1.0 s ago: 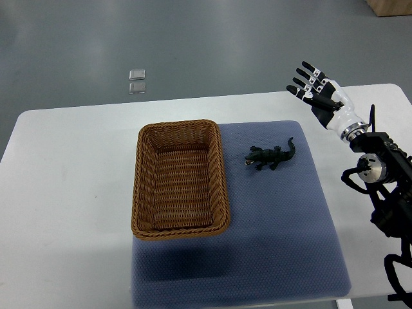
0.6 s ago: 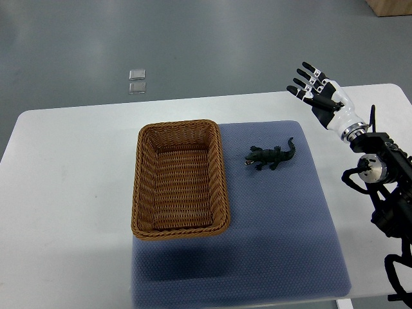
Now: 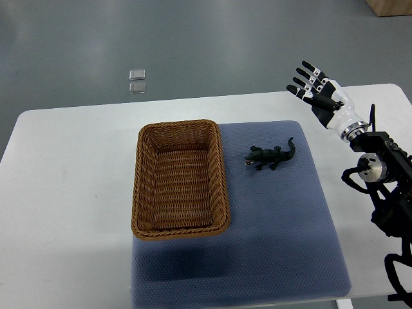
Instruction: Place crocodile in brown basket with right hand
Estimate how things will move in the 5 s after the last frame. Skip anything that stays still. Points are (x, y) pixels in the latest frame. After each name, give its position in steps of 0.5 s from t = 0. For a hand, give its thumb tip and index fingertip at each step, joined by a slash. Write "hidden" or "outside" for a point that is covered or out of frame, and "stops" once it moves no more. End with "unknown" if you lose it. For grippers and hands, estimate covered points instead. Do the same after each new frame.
white and black robot hand: (305, 98)/(288, 87) (304, 97)/(286, 86) (302, 96)/(284, 85) (297, 111)/(273, 92) (291, 129)/(260, 101) (285, 147)/(247, 111) (284, 154)/(245, 124) (284, 160)/(243, 138) (285, 162)/(244, 144) (287, 164)/(246, 147) (286, 161)/(248, 147)

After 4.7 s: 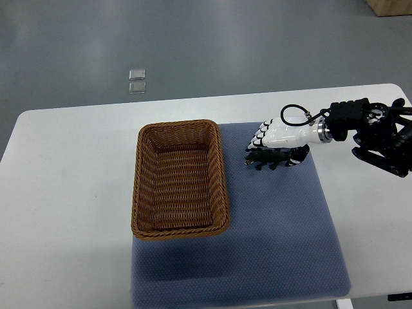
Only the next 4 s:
dark green toy crocodile: (270, 156) (268, 152) (265, 147) (246, 126) (186, 145) (185, 193) stops
white and black robot hand: (288, 164)/(247, 149) (284, 158)/(250, 145) (280, 150)/(251, 139) (264, 132)/(237, 116) (209, 147)/(173, 134) (201, 177)/(168, 165) (215, 133)/(189, 106) (242, 98)/(238, 55) (277, 87)/(286, 49)

